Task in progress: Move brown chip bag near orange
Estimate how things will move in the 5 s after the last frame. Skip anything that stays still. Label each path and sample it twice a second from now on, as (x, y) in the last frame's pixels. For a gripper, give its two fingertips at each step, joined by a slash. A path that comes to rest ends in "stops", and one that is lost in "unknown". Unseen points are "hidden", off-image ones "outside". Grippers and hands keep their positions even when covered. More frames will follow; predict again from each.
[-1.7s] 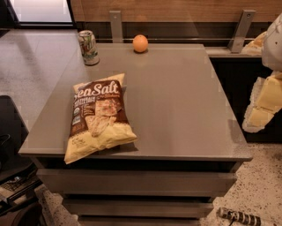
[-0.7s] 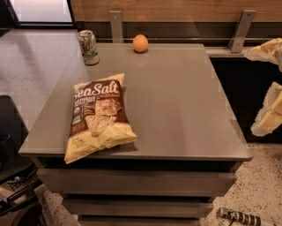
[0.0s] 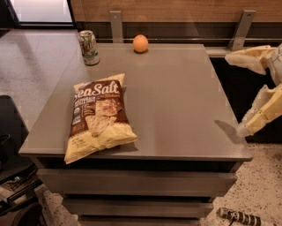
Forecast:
robot gripper: (226, 58)/(240, 133) (210, 57)/(216, 128) (195, 60)/(193, 124) (183, 65)/(175, 122) (175, 72)/(164, 125) (168, 78)/(157, 130) (164, 80)/(157, 134) (159, 83)/(154, 140) (153, 88)/(142, 148) (149, 92)/(129, 152) (142, 96)/(115, 156)

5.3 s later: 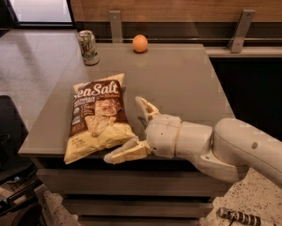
brown chip bag: (99, 117) (99, 117) (98, 118) (98, 115) (98, 112) (101, 109) (107, 101) (120, 88) (130, 71) (142, 56) (154, 48)
robot gripper: (137, 98)/(106, 159) (126, 102)/(97, 156) (116, 109)/(97, 142) (109, 115)/(99, 133) (108, 115)/(102, 124) (111, 109)/(107, 116) (121, 94)/(118, 100) (133, 75)/(130, 81) (145, 57)/(142, 61) (157, 42)/(154, 46) (169, 34)/(166, 38)

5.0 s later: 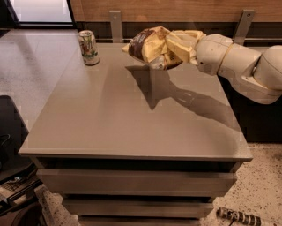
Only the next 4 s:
brown chip bag: (154, 48) (164, 43) (174, 39) (176, 38) (184, 35) (184, 31) (183, 33) (183, 35) (182, 38)
robot gripper: (169, 34)/(166, 38) (179, 29)/(176, 33) (189, 26)/(186, 29) (190, 24)/(188, 28) (197, 21)/(194, 24) (197, 16)/(195, 20) (194, 19)/(192, 22) (193, 21)/(190, 24) (192, 23)/(189, 27)

